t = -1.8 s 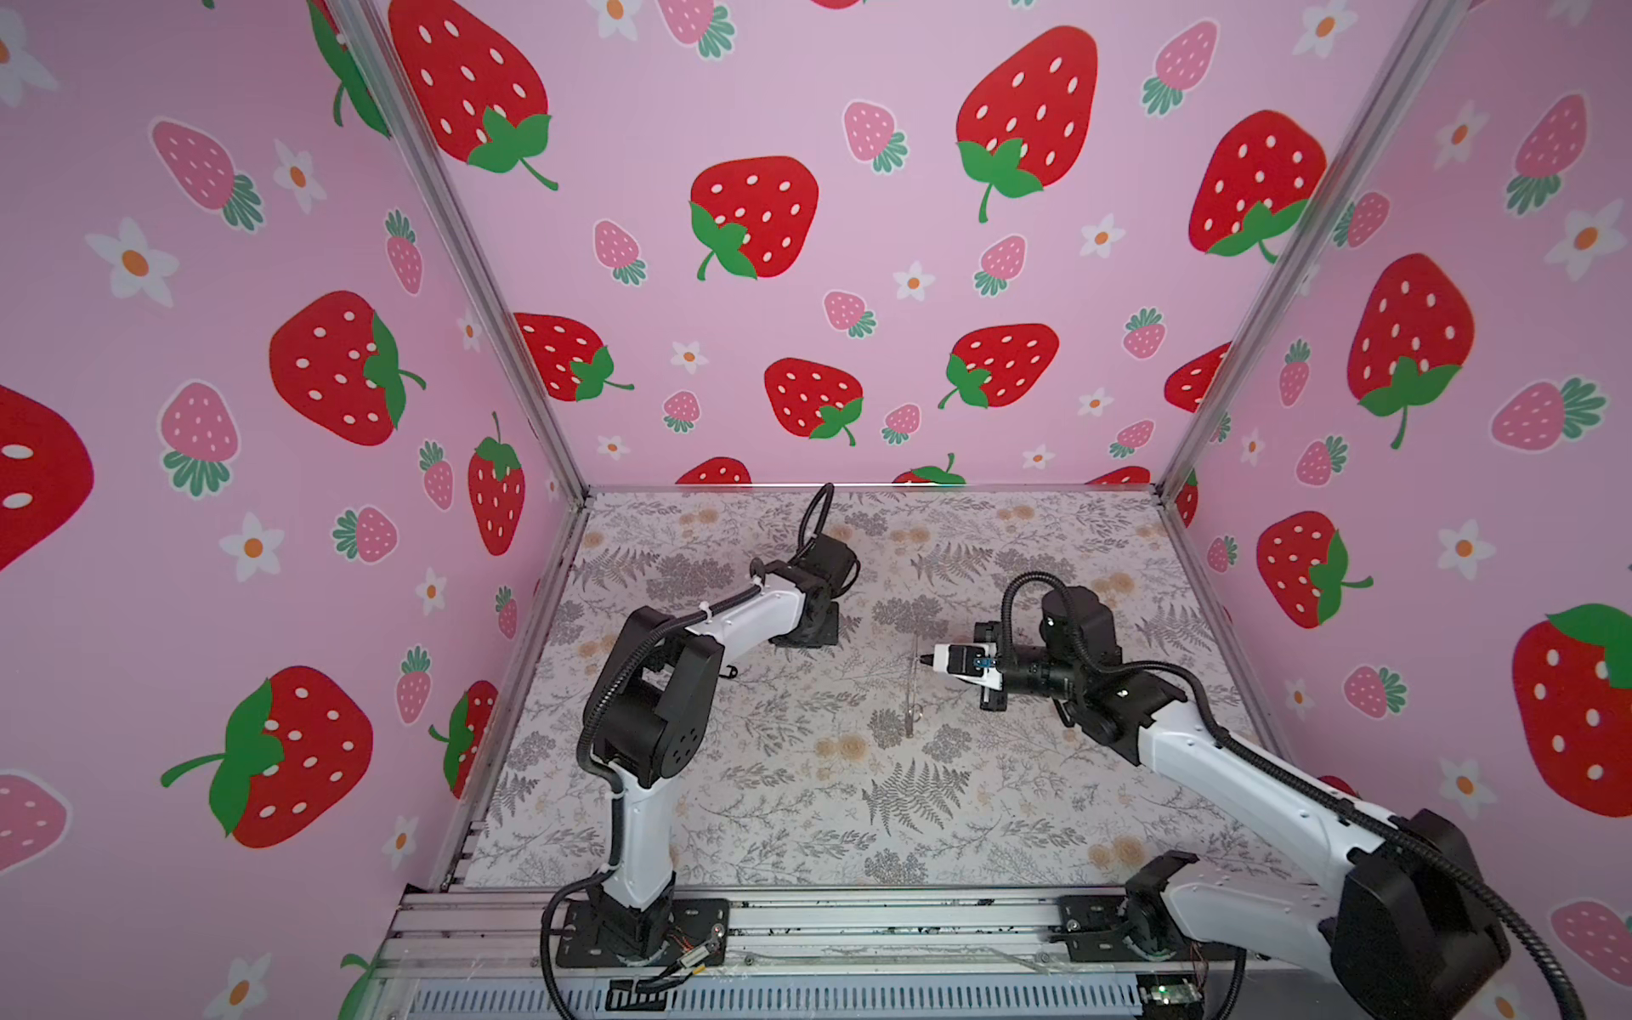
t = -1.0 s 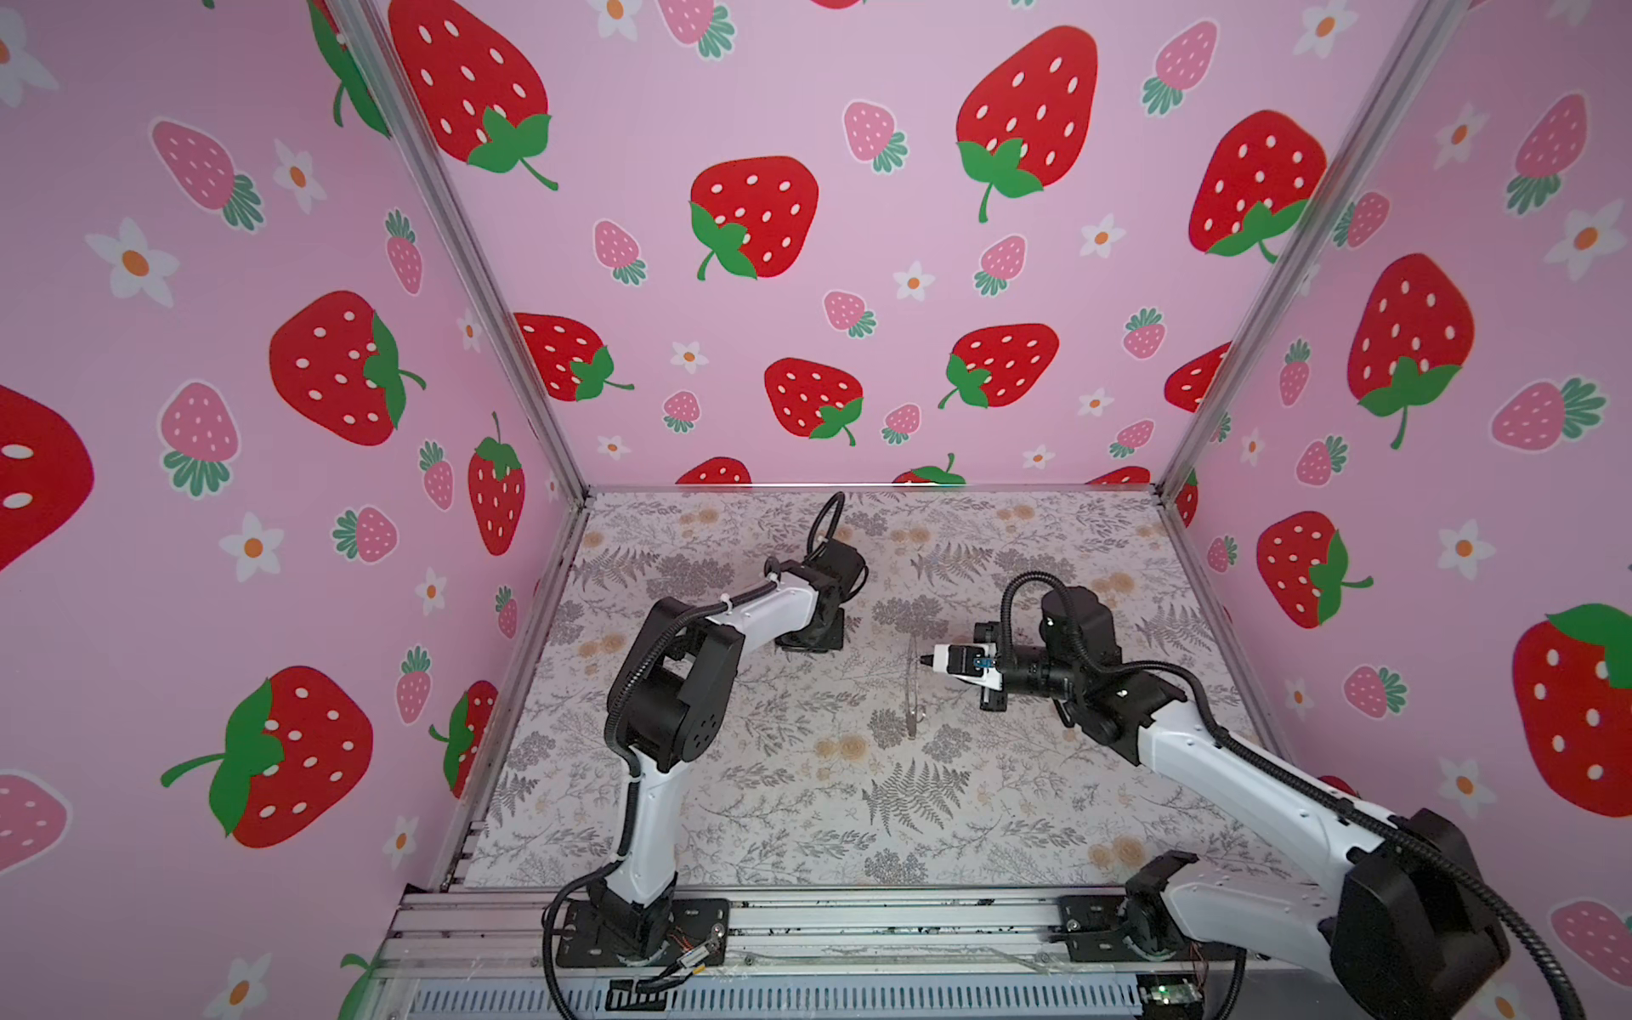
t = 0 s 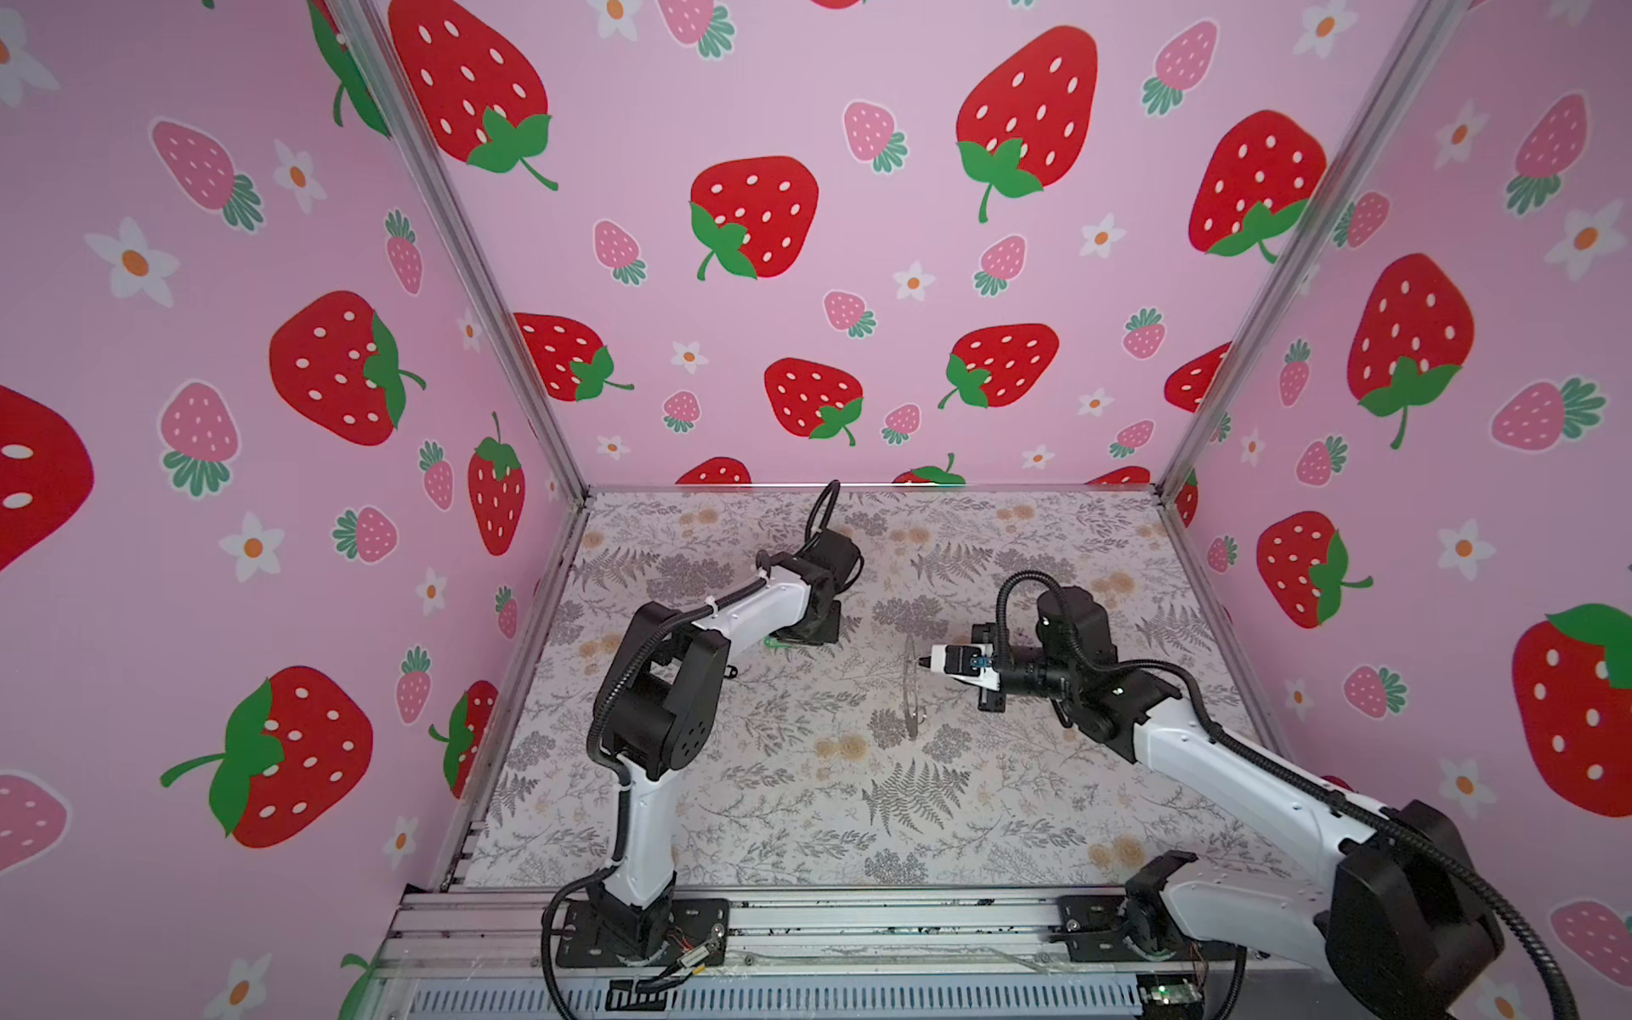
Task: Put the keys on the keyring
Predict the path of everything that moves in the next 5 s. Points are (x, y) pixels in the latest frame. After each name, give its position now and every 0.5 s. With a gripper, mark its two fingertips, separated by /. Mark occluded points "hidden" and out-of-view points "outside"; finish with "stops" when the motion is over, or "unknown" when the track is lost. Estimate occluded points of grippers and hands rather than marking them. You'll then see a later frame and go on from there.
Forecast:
key with green tag: (780, 643) (780, 643) (780, 643) (780, 643) (780, 643) (782, 651) (793, 645) (808, 632) (847, 650) (875, 640) (886, 649)
robot's left gripper: (796, 631)/(807, 632) (791, 614)/(801, 617) (800, 626)/(808, 629) (795, 630)/(805, 635) (795, 635)/(802, 638) (799, 642)/(802, 643) (801, 642)/(802, 642) (820, 621)/(820, 621) (853, 636)/(853, 636) (881, 624)/(881, 625) (889, 632)/(889, 632)

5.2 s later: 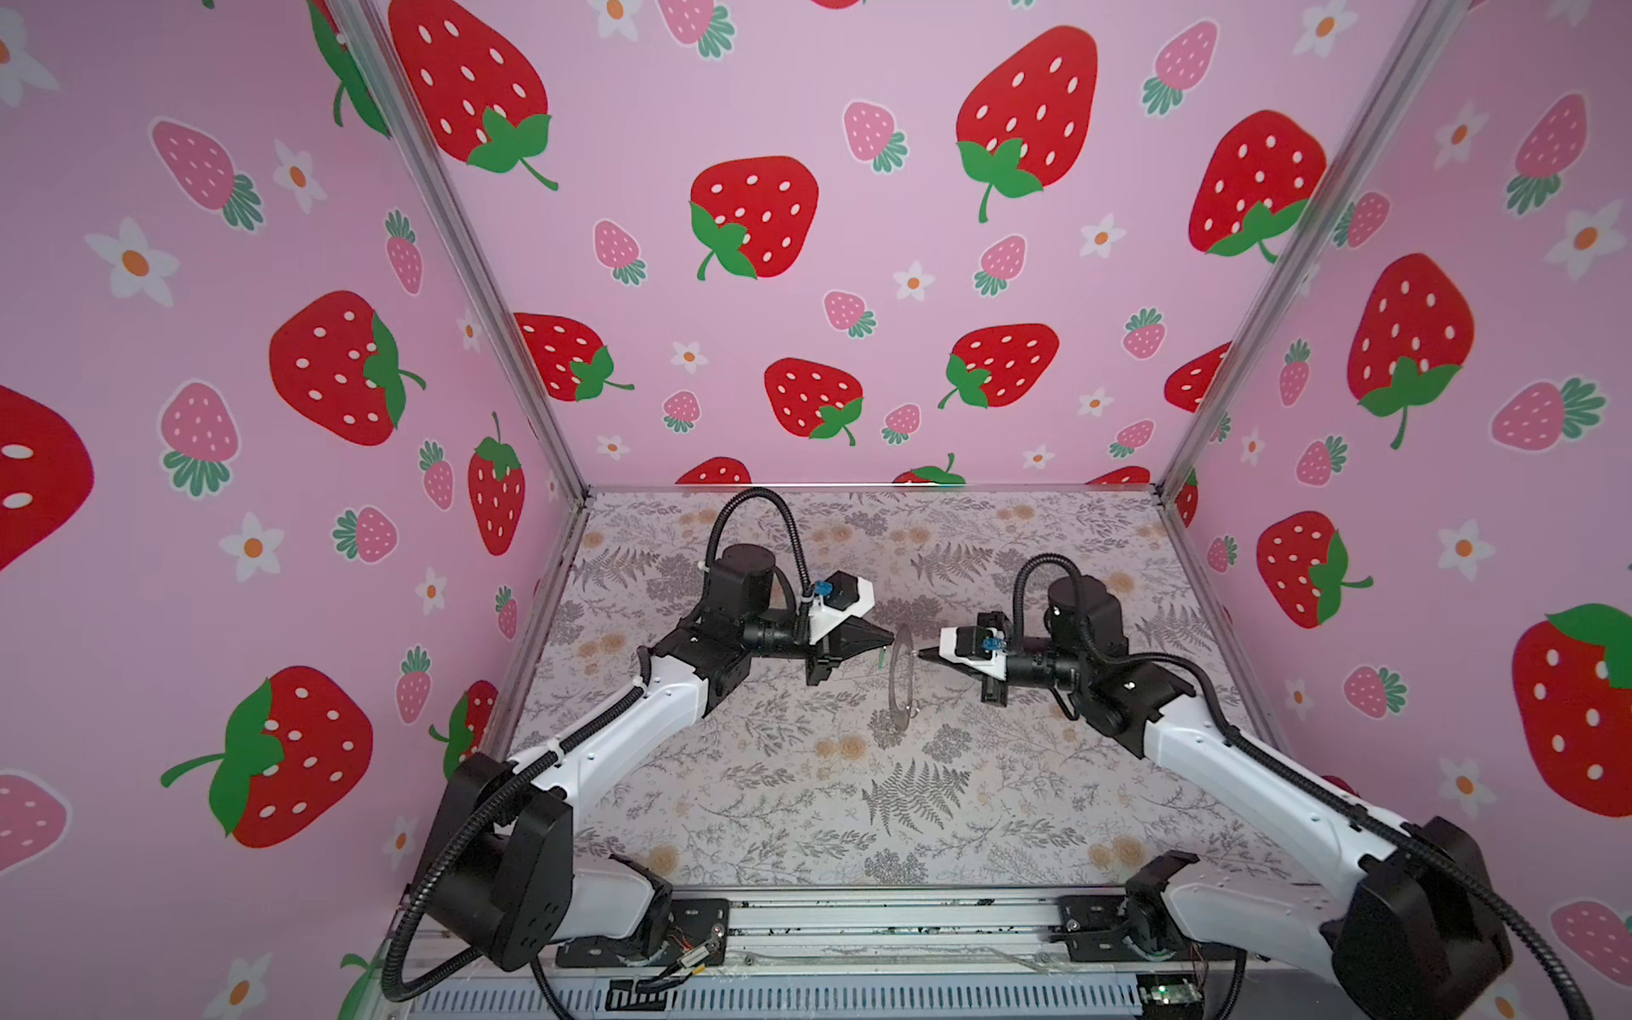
large metal keyring: (900, 678) (928, 680) (933, 672) (922, 656) (916, 644) (915, 637) (916, 641) (910, 647) (902, 651) (898, 663) (900, 674)
key with green tag: (890, 653) (897, 655) (905, 652) (915, 645) (914, 632) (912, 624) (909, 623) (906, 628) (902, 638) (900, 647) (900, 656)
robot's left gripper: (892, 639)/(892, 639) (899, 642)/(899, 643) (908, 636)/(908, 636) (924, 627)/(925, 627) (924, 606)/(924, 606) (925, 604)/(925, 605) (916, 602)/(916, 602) (911, 599)/(914, 605) (888, 589)/(900, 620) (890, 617)/(893, 647) (898, 632)/(899, 652)
robot's right gripper: (920, 653)/(920, 653) (936, 646)/(936, 646) (935, 643)/(935, 643) (931, 624)/(931, 624) (933, 615)/(933, 615) (934, 613)/(934, 613) (931, 616)/(931, 616) (928, 620)/(928, 619) (921, 627)/(921, 627) (916, 639)/(916, 639) (911, 645)/(911, 645)

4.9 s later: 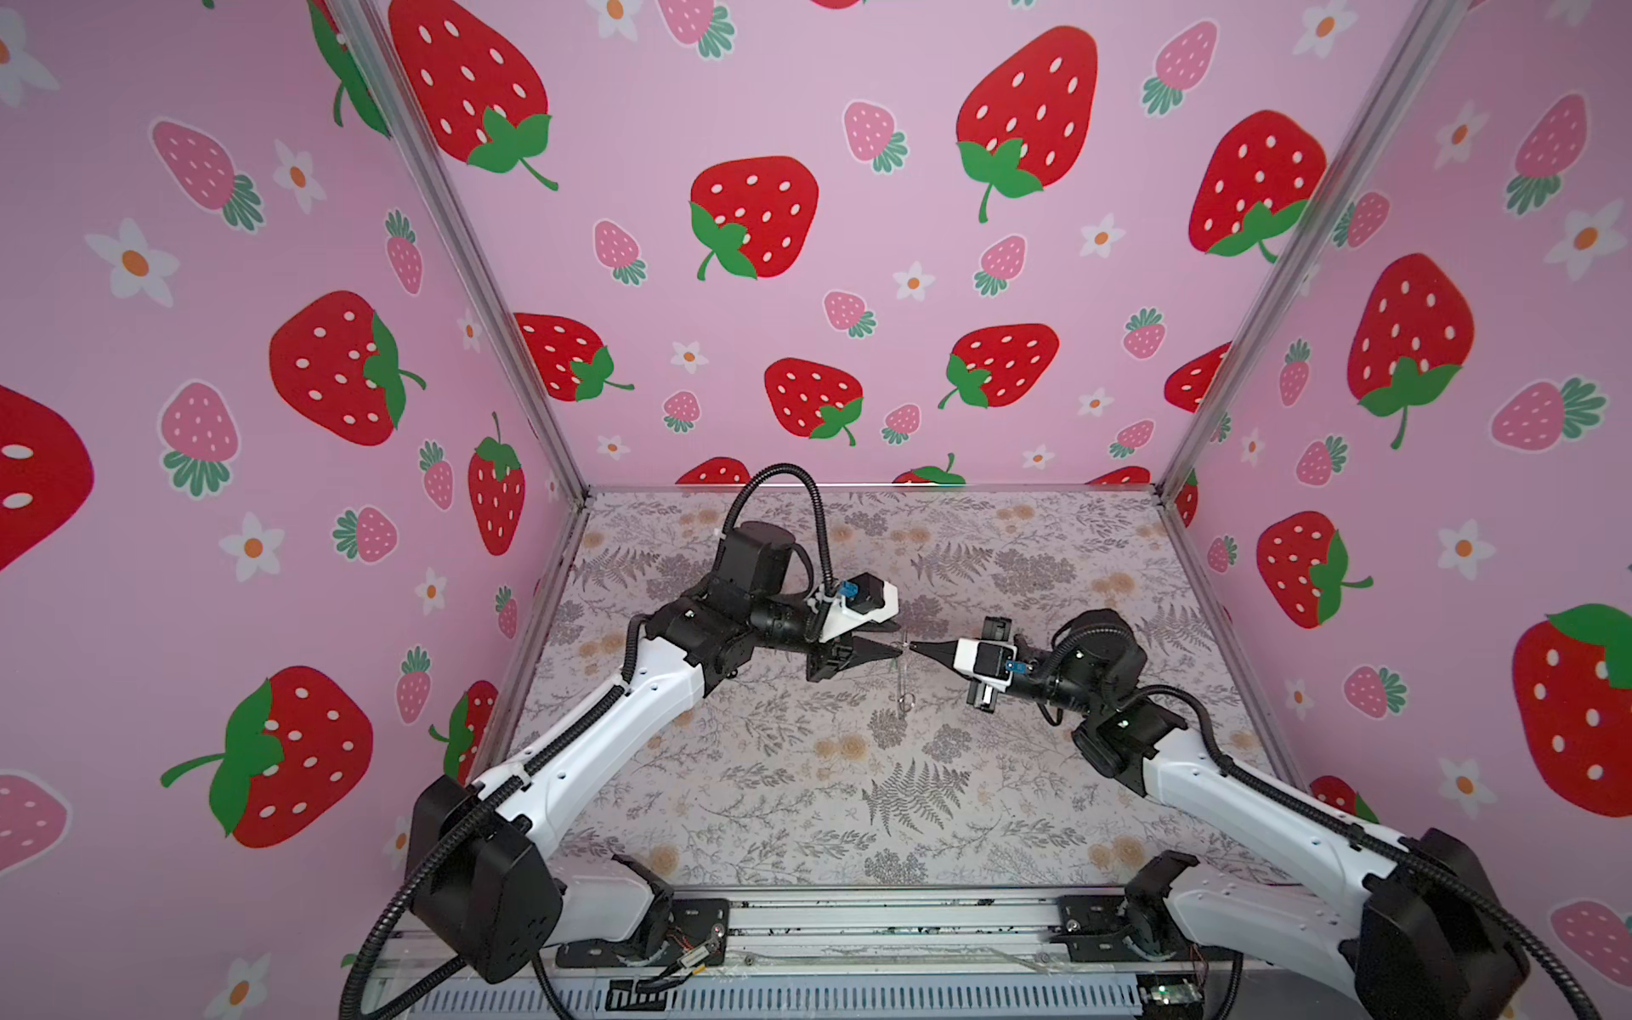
robot's right gripper: (912, 644)/(912, 644) (909, 645)/(909, 645) (909, 642)/(911, 630) (926, 616)/(931, 599) (925, 621)/(929, 607) (919, 625)/(922, 615) (918, 619)/(921, 611) stops

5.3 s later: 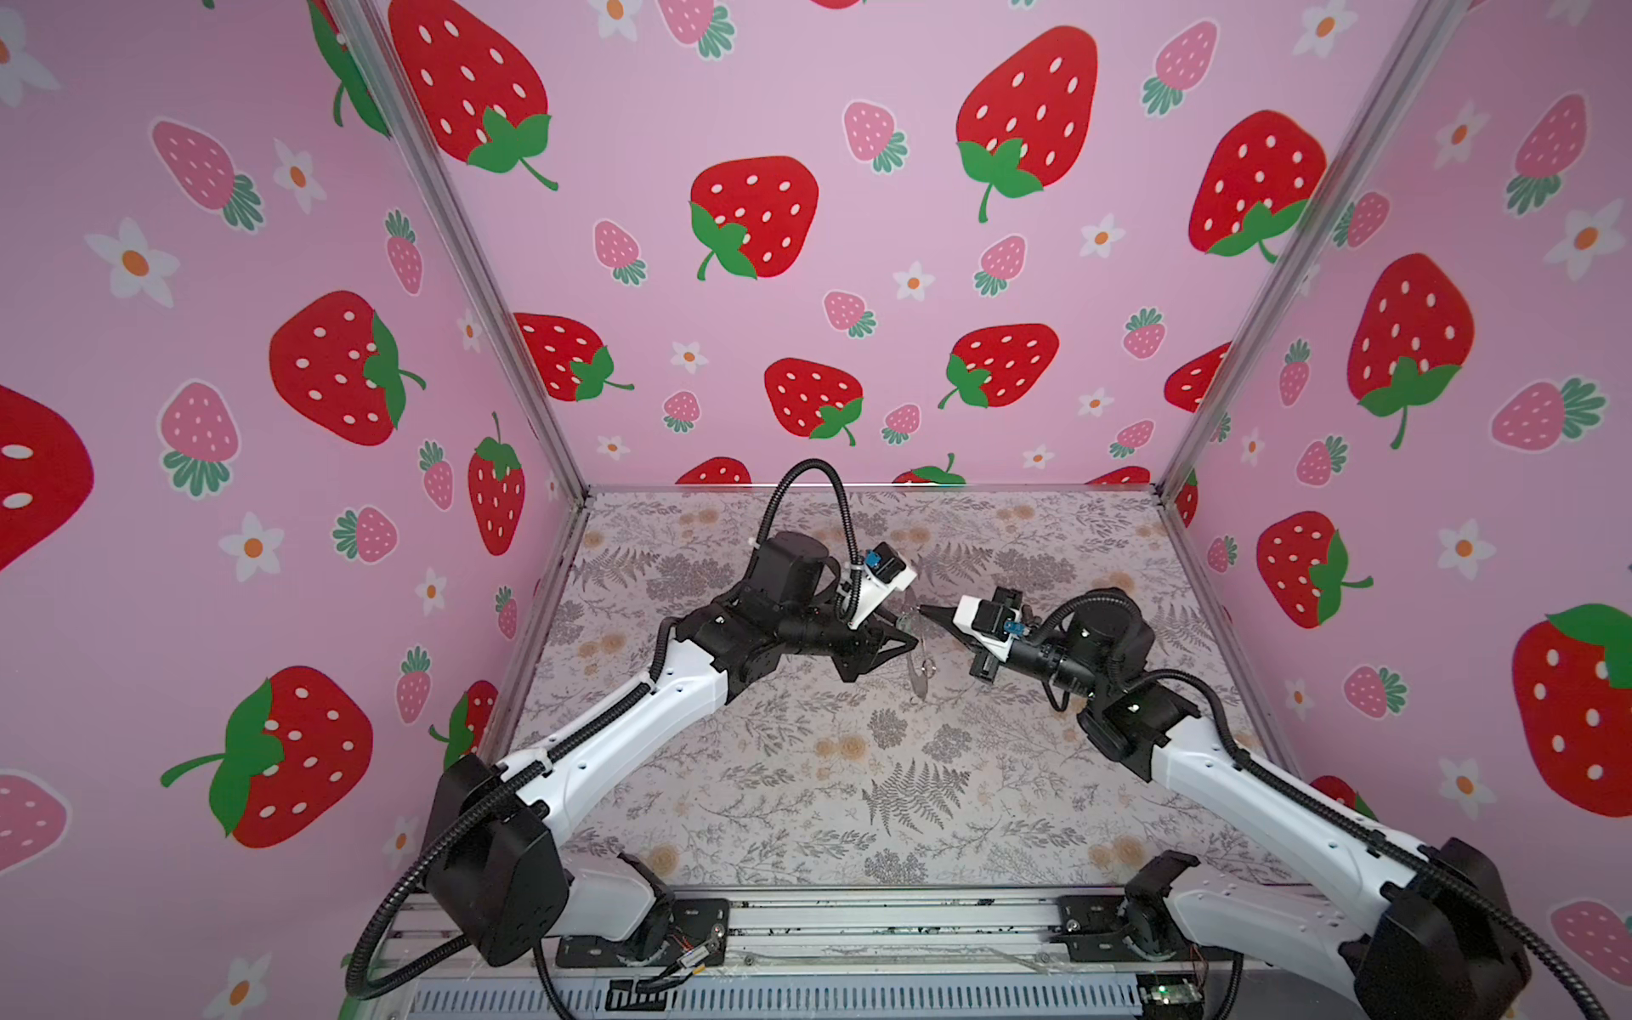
robot's left gripper: (905, 628)/(915, 643) (907, 630)/(912, 638) (902, 624)/(911, 635) (907, 627)/(908, 629) (911, 638)/(911, 639) (909, 650)/(909, 651) (912, 654)/(913, 655) (915, 663)/(915, 664) (914, 651)/(917, 660) (890, 624)/(897, 646) (912, 632)/(914, 647)
robot's right gripper: (922, 607)/(922, 607) (923, 604)/(923, 604) (923, 604)/(923, 604) (922, 604)/(922, 604) (922, 605)/(922, 605) (927, 618)/(927, 618) (932, 622)/(932, 622) (931, 627)/(931, 627) (932, 627)/(932, 627) (934, 629)/(934, 629) (929, 642)/(929, 642)

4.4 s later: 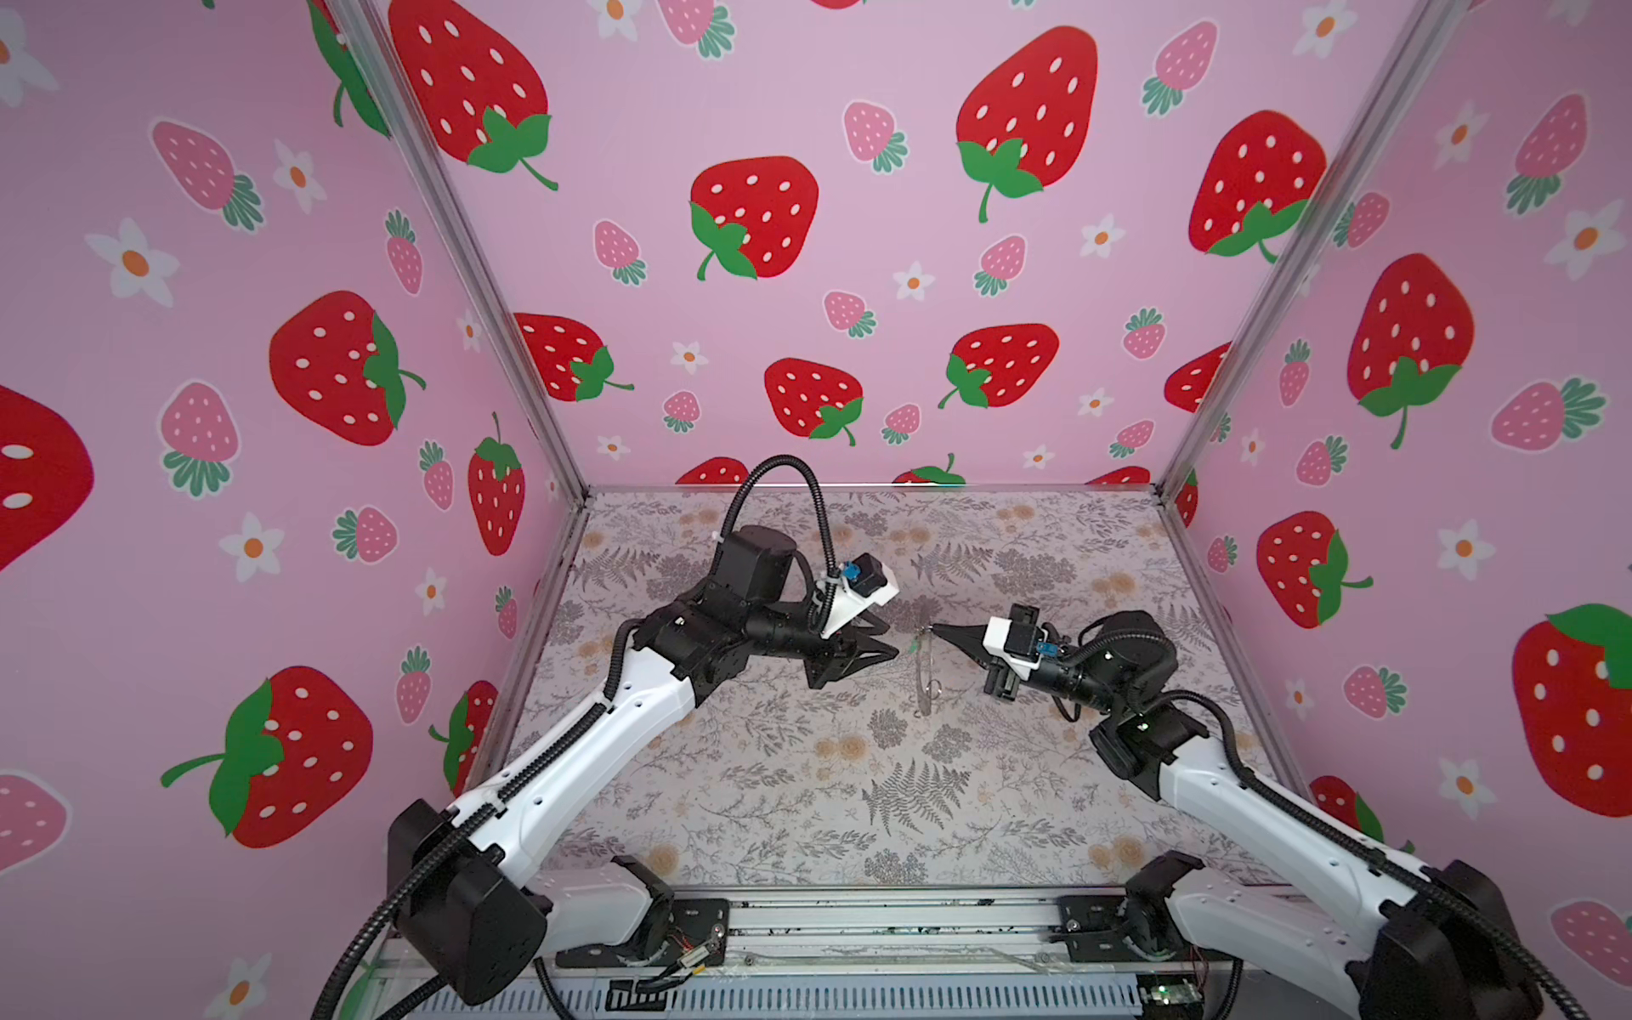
robot's left gripper: (888, 630)/(895, 653) (910, 632)/(913, 648) (917, 642)/(918, 647) (920, 646)/(920, 646) (915, 625)/(915, 626) (910, 626)/(910, 627) (910, 629)/(910, 629) (913, 627)/(913, 627) (913, 625)/(913, 625) stops

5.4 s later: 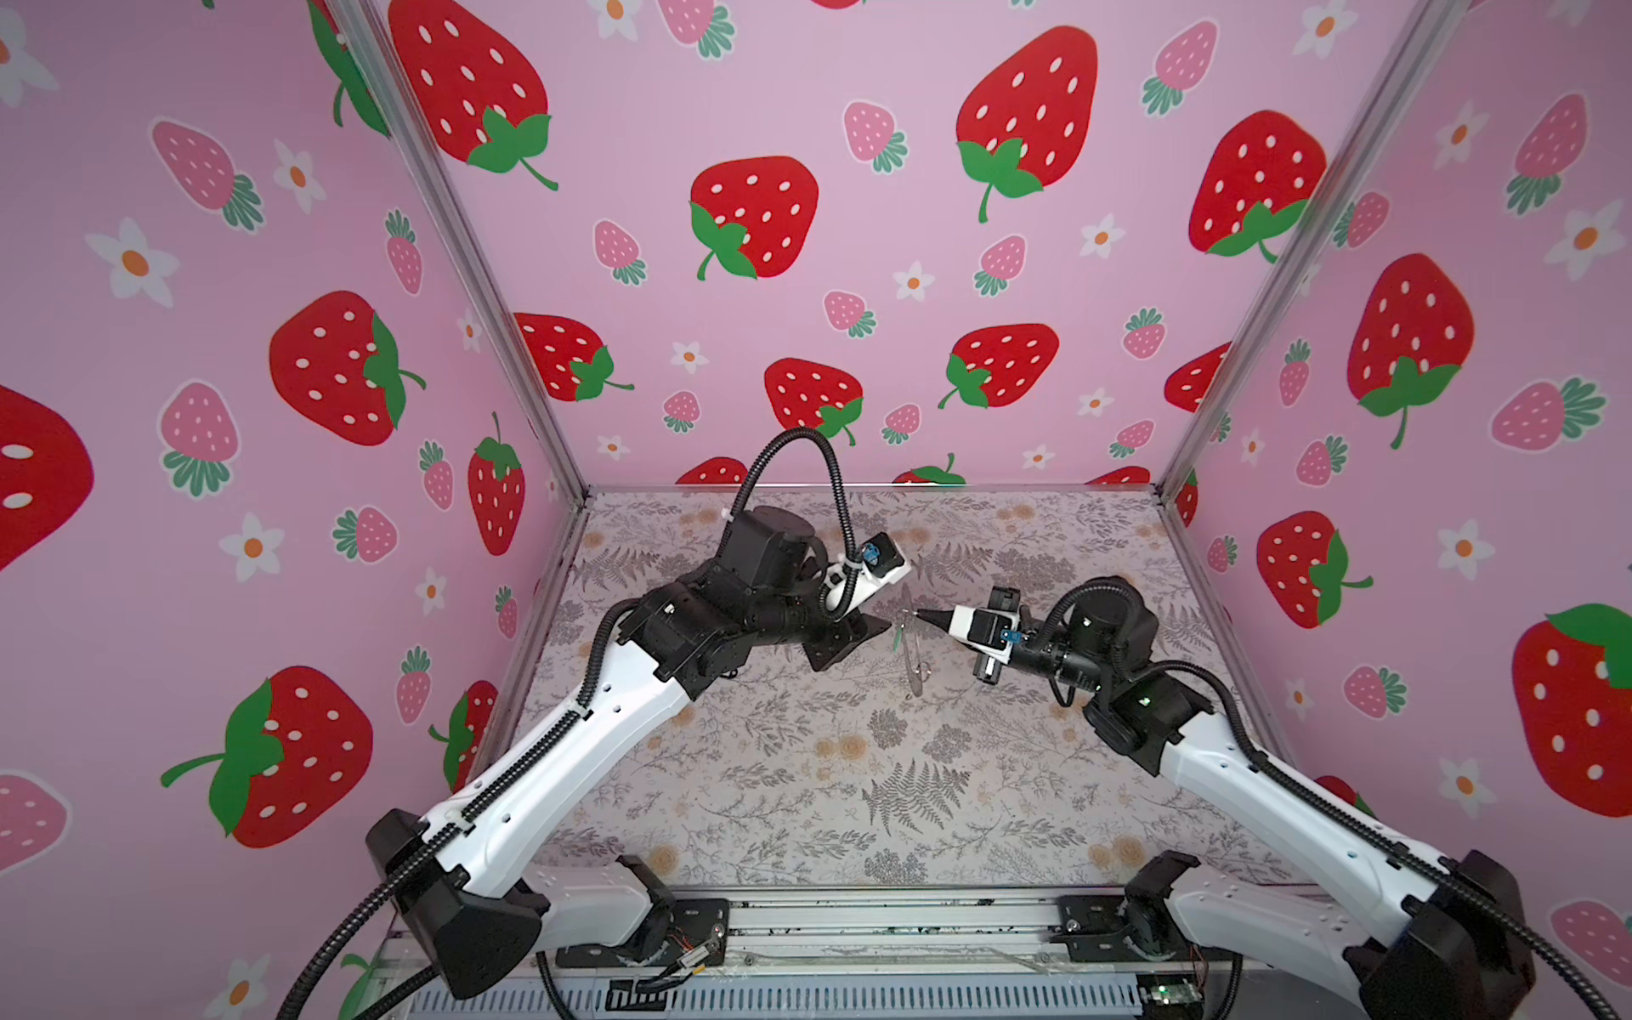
key with green tag: (900, 635) (903, 625) (903, 617) (910, 617) (917, 621) (928, 627) (933, 632) (931, 630) (928, 638) stops
robot's left gripper: (873, 597)/(887, 626) (899, 606)/(911, 628) (906, 615)/(907, 616) (916, 618)/(917, 619) (914, 620)/(915, 622) (929, 641)/(929, 642) (934, 650)/(935, 651) (908, 632)/(916, 653) (923, 612)/(930, 634) (932, 611)/(935, 625) (934, 624)/(935, 625)

